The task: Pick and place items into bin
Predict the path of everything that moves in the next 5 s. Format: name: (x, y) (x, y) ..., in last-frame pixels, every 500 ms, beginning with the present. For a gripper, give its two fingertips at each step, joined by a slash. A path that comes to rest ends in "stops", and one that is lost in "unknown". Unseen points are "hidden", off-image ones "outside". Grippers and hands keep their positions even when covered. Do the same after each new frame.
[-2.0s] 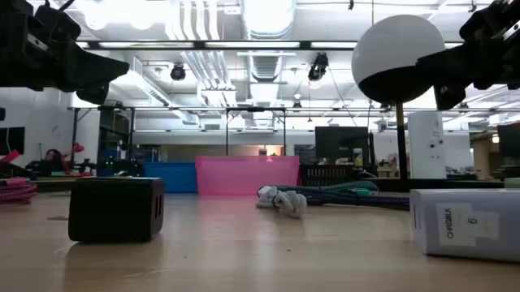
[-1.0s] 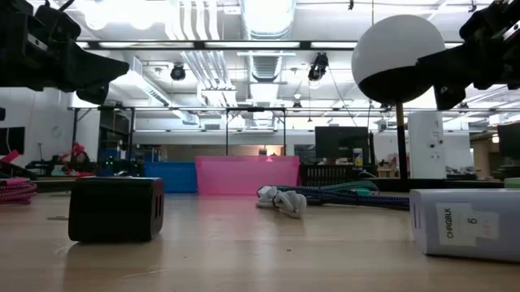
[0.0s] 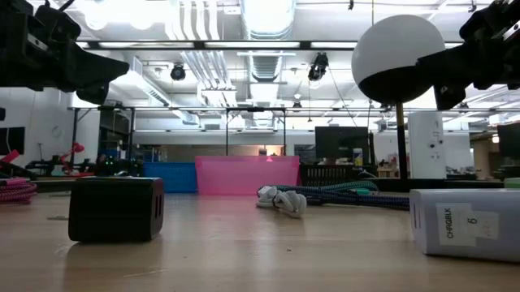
robot's left gripper: (127, 77)/(127, 77) (127, 77)/(127, 77) (127, 77)/(127, 77) (127, 77)/(127, 77) (128, 64)/(128, 64) outside outside outside outside outside outside
robot's right gripper: (415, 65)/(414, 66) (415, 65)/(414, 66) (415, 65)/(414, 66) (415, 61)/(414, 63) (417, 20)/(415, 22) (418, 10)/(416, 15) outside outside outside/(330, 0) (336, 73)/(330, 79) (334, 147)/(328, 148)

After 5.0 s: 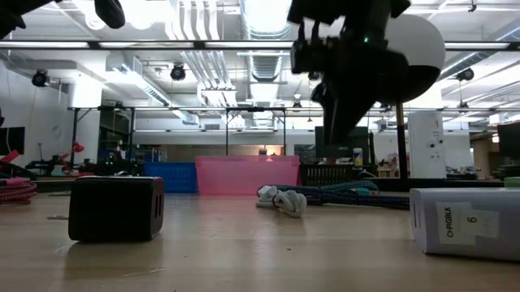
teal braided cable: (335, 190) (335, 190) (335, 190) (312, 166) (284, 135) (246, 106) (245, 110) hidden hidden hidden hidden
robot's right gripper: (334, 147)/(328, 148) (338, 196)/(330, 193) (336, 202)/(331, 199) (334, 198)/(334, 198) (289, 142)/(288, 142) (256, 116)/(256, 116) (252, 119)/(252, 119) (246, 115)/(249, 115) (253, 118)/(257, 119) (295, 118)/(297, 127) (337, 140)/(329, 149)

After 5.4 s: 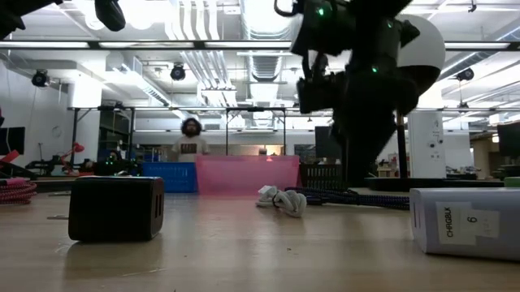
dark blue braided cable: (354, 199) (358, 200) (359, 200) (308, 148) (260, 105) (247, 94) (246, 92) hidden hidden hidden hidden
robot's right gripper: (351, 188)/(347, 189) (363, 204)/(359, 206) (367, 208)/(366, 208) (321, 162)/(320, 163) (257, 106)/(257, 106) (245, 95)/(245, 95) (245, 95)/(246, 95) (242, 92)/(245, 93) (235, 88)/(240, 92) (221, 57)/(228, 76) (244, 76)/(257, 98)

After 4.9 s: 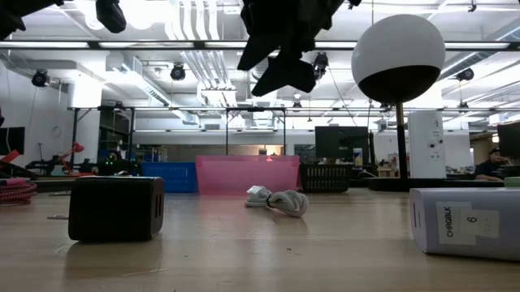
white bundled cable: (278, 201) (278, 201) (278, 201) (278, 201) (258, 158) (239, 115) (234, 96) (239, 92) (245, 88) (248, 88) hidden
robot's right gripper: (243, 71)/(254, 94) (247, 124)/(269, 141) (261, 176)/(287, 190) (267, 201)/(291, 210) (289, 209)/(292, 210) (239, 128)/(241, 131) (230, 103)/(231, 105) (238, 97)/(239, 99) (242, 91)/(243, 91) (246, 92)/(248, 92) (245, 92)/(250, 92)

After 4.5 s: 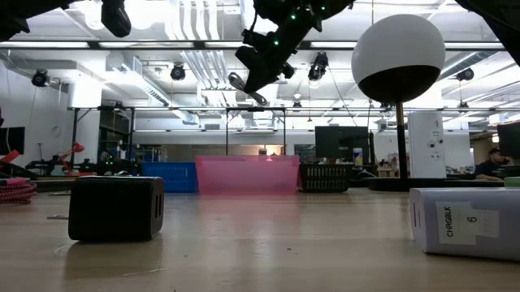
robot's left gripper: outside outside outside outside outside outside (168, 52)/(170, 28) (111, 107)/(128, 94) (33, 151)/(57, 148) outside/(15, 182) outside/(1, 197)
robot's right gripper: (246, 92)/(248, 92) (245, 92)/(250, 92) (223, 56)/(226, 66) outside outside outside outside outside outside stops

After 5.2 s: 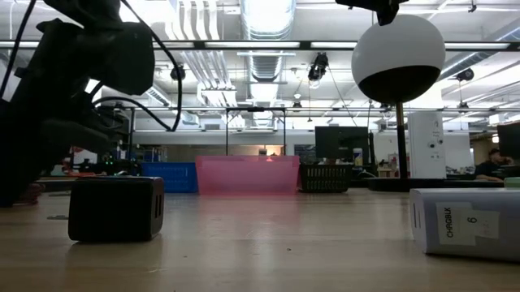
pink braided cable: (16, 193) (42, 157) (138, 91) (252, 18) (274, 15) (279, 16) (285, 18) (290, 31) (280, 62) (263, 80) hidden
robot's left gripper: outside (46, 164)/(47, 163) outside outside outside outside outside outside outside outside outside
robot's right gripper: outside outside outside outside/(312, 4) outside outside/(255, 11) (257, 5)/(257, 7) (284, 41)/(284, 41) (285, 75)/(285, 76) (247, 105)/(247, 105) (247, 142)/(247, 142)

